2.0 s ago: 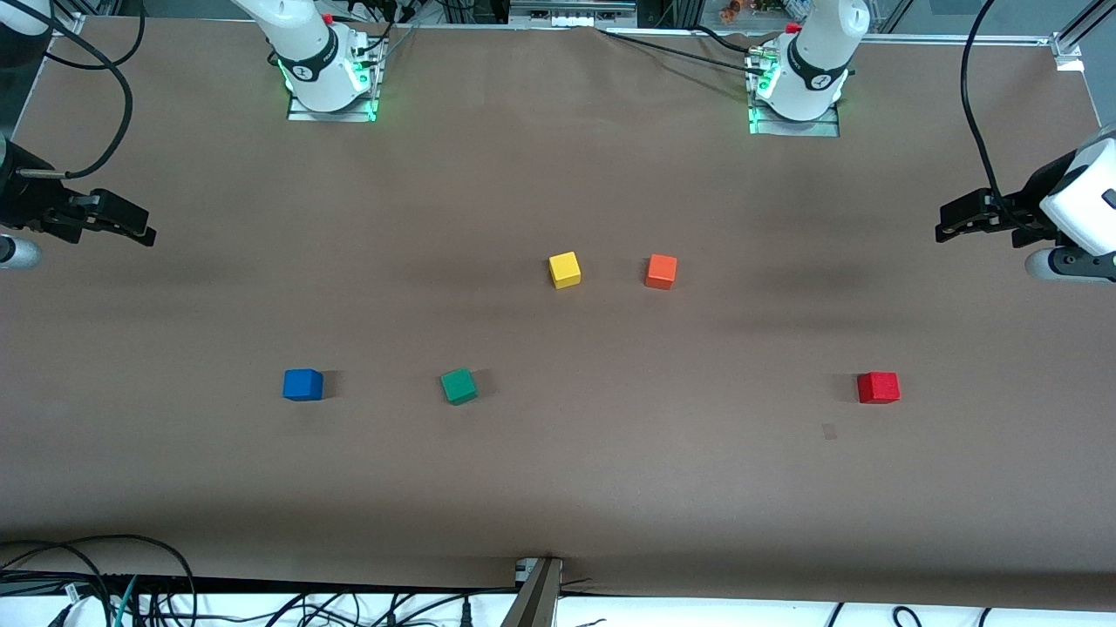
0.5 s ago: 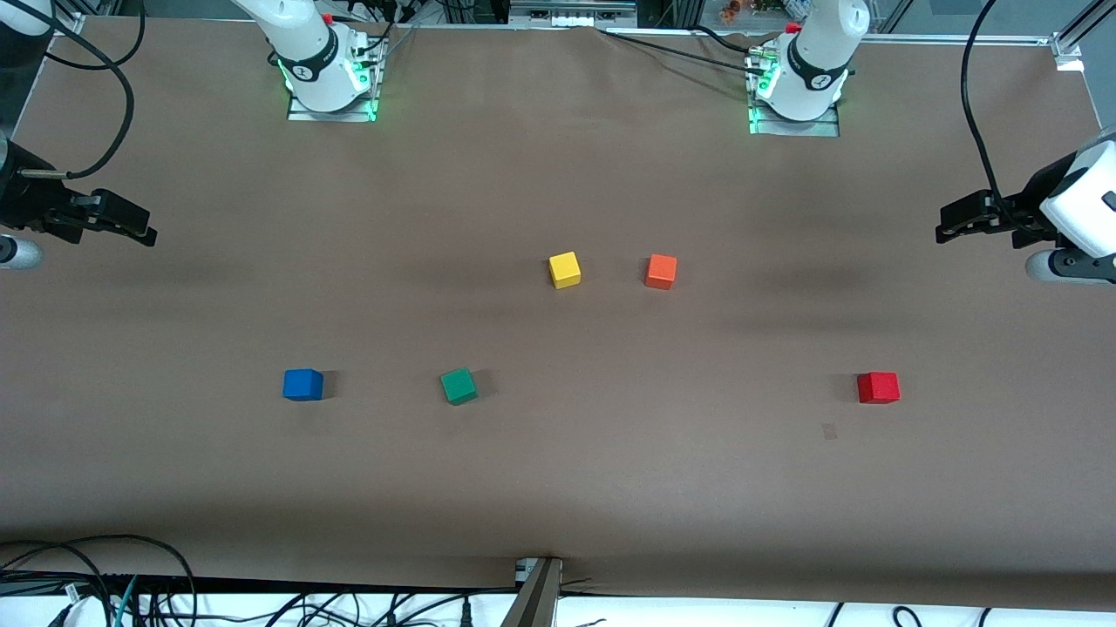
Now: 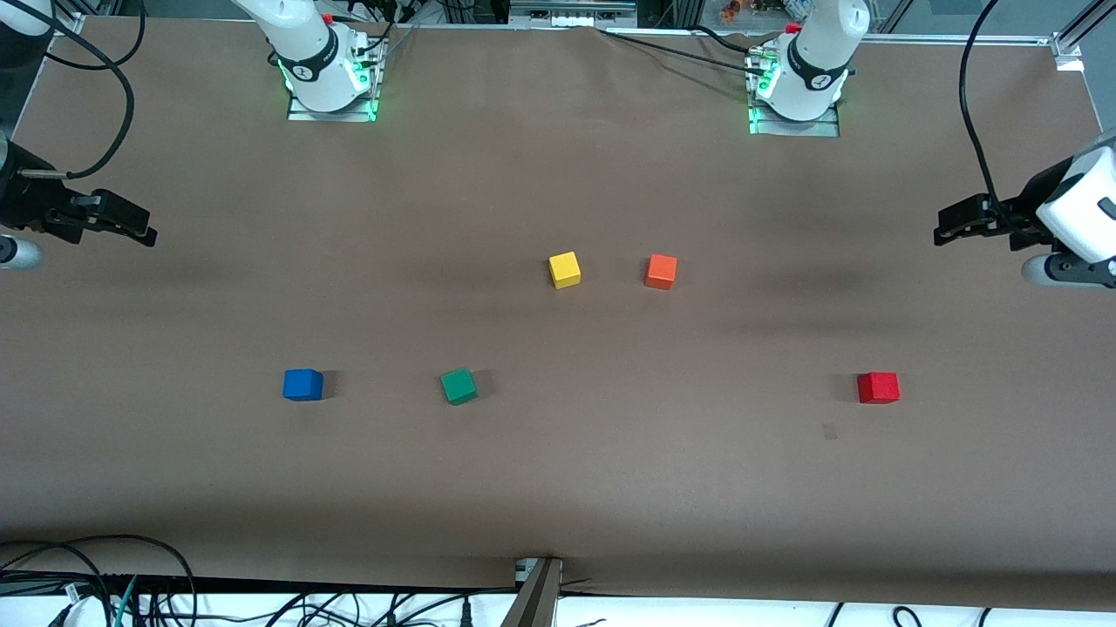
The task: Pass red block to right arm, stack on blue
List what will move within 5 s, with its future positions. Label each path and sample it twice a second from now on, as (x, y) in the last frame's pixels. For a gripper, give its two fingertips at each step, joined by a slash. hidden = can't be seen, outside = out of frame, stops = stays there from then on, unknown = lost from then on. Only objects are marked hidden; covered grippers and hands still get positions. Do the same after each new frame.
red block: (879, 388) (879, 388) (879, 388) (879, 388) (879, 388) (879, 388) (879, 388) (884, 400) (863, 398) (812, 380) (746, 368)
robot's left gripper: (937, 238)/(1007, 242) (945, 272)/(1010, 273) (900, 344)/(957, 344) (868, 377)/(918, 376) (856, 385)/(904, 386) (858, 385)/(904, 388) (862, 381)/(889, 383) (869, 393)/(897, 397) (852, 385)/(882, 395) (794, 362)/(826, 379) (726, 335)/(756, 359)

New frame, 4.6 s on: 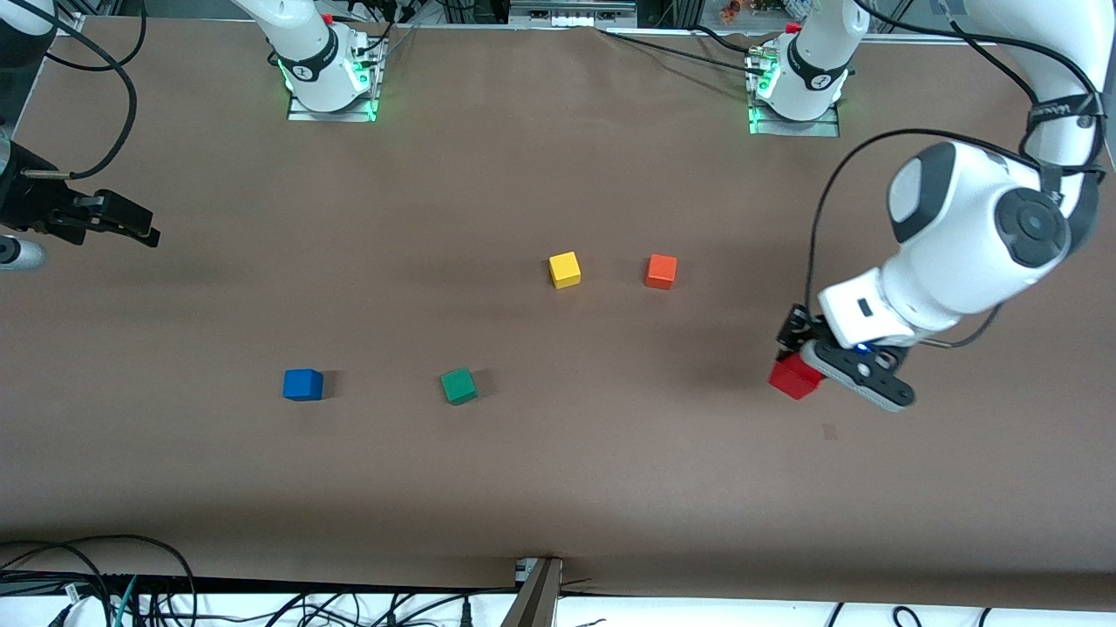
red block: (797, 374) (729, 366) (663, 358) (603, 347) (542, 337) (495, 327) (457, 319) (426, 315) (406, 319) stops
robot's left gripper: (778, 355)/(808, 374) (709, 329)/(739, 353) (653, 345)/(672, 377) (596, 337)/(608, 374) (528, 319)/(537, 356) (491, 301)/(499, 340) (444, 288)/(453, 327) (423, 300)/(433, 339) (403, 302)/(416, 340) stops
robot's right gripper: (85, 239)/(153, 241) (85, 239)/(153, 241) (108, 247)/(175, 246) (147, 255)/(211, 252) (226, 243)/(278, 232) (289, 267)/(309, 262) (343, 306)/(332, 314) (388, 319)/(380, 327) (403, 328)/(397, 336) (403, 335)/(397, 336) (389, 336)/(375, 338)

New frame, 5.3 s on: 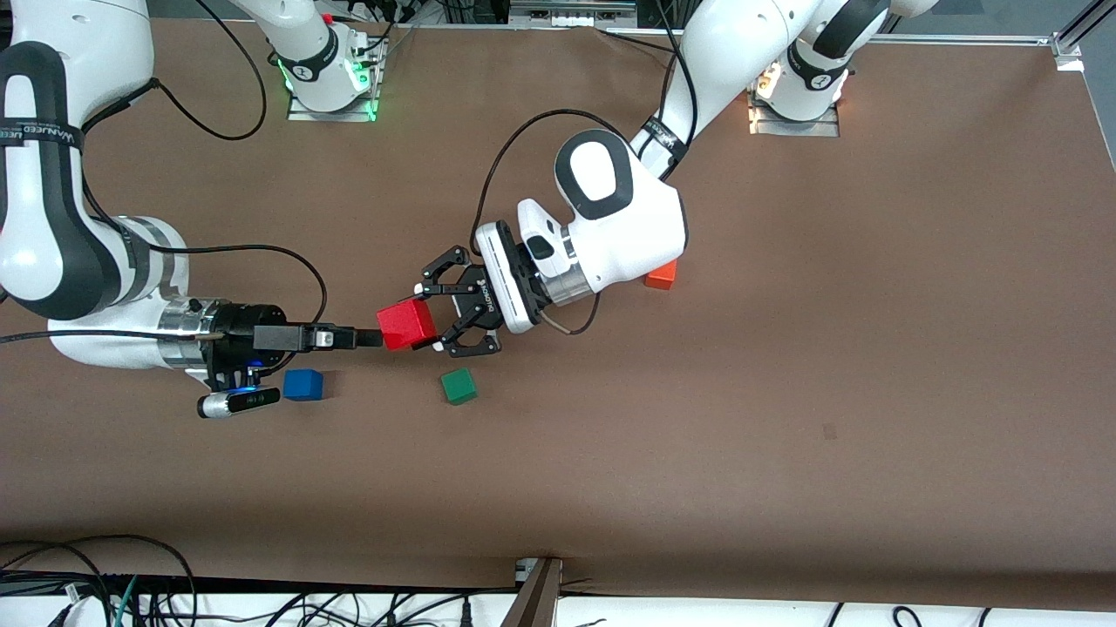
red block: (406, 324) (408, 326) (408, 327) (409, 327) (410, 328) (410, 329) (409, 329) (397, 333) (379, 334) (358, 333) (315, 344)
robot's left gripper: (402, 307)/(415, 345) (404, 309)/(417, 347) (404, 310)/(417, 347) (404, 310)/(417, 348) (405, 311)/(418, 348) (404, 312)/(418, 349) (405, 307)/(422, 354) (412, 303)/(437, 366) (434, 306)/(457, 370) (536, 302)/(548, 364) (661, 307)/(668, 363)
robot's right gripper: (383, 338)/(360, 339) (398, 342)/(368, 340) (414, 344)/(382, 345) (420, 343)/(388, 347) (420, 343)/(394, 348) (420, 344)/(400, 348) (420, 344)/(400, 348) (409, 349)/(388, 352) (380, 353)/(367, 353) (354, 353)/(357, 350) (301, 360)/(320, 354)

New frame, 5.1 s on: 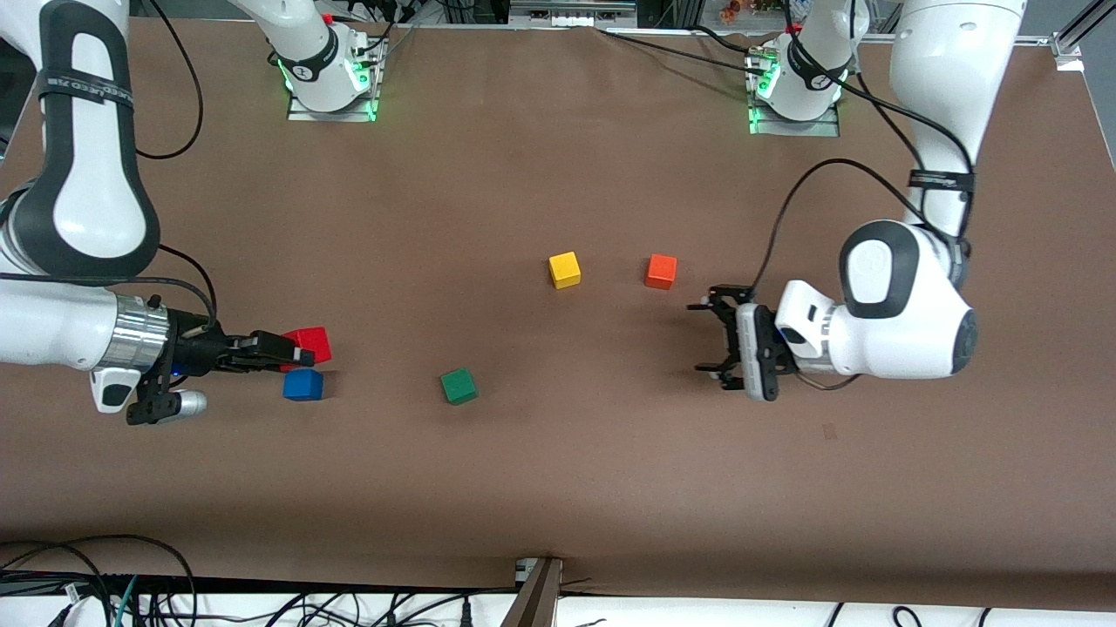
red block: (307, 347) (282, 361) (283, 364) (284, 367) (284, 370) (281, 374) (281, 379) (283, 380) stops
robot's left gripper: (685, 309)/(692, 364) (798, 314)/(822, 365) (909, 318)/(948, 370) (1012, 282)/(1075, 332) (982, 262)/(1052, 269) (944, 247)/(1011, 242) (942, 240)/(1008, 238) (944, 239)/(1011, 236) (949, 242)/(1016, 239) stops
robot's right gripper: (291, 365)/(312, 359) (262, 377)/(289, 373) (276, 371)/(304, 369) (271, 373)/(299, 369) (266, 380)/(294, 377) (262, 386)/(291, 383) (264, 390)/(292, 387) (263, 394)/(292, 392) (267, 393)/(295, 391) stops

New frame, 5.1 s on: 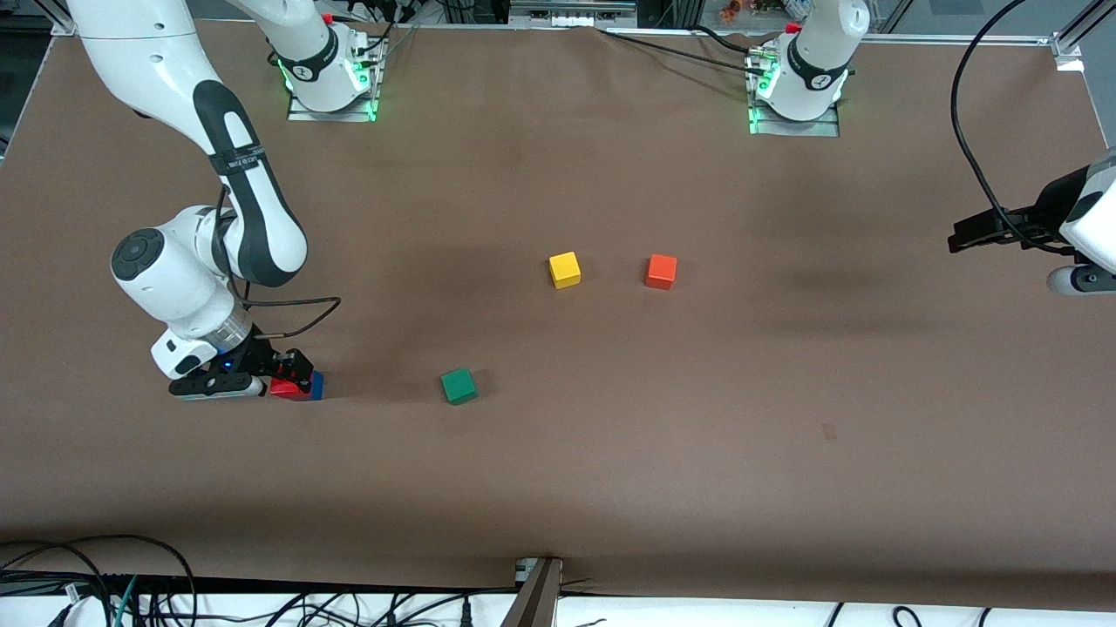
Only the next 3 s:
robot's right gripper: (265, 393)/(304, 390) (257, 396)/(305, 393) (247, 394)/(295, 389) (205, 366)/(258, 363) (137, 261)/(197, 263) (102, 205)/(164, 208) (99, 206)/(165, 209)

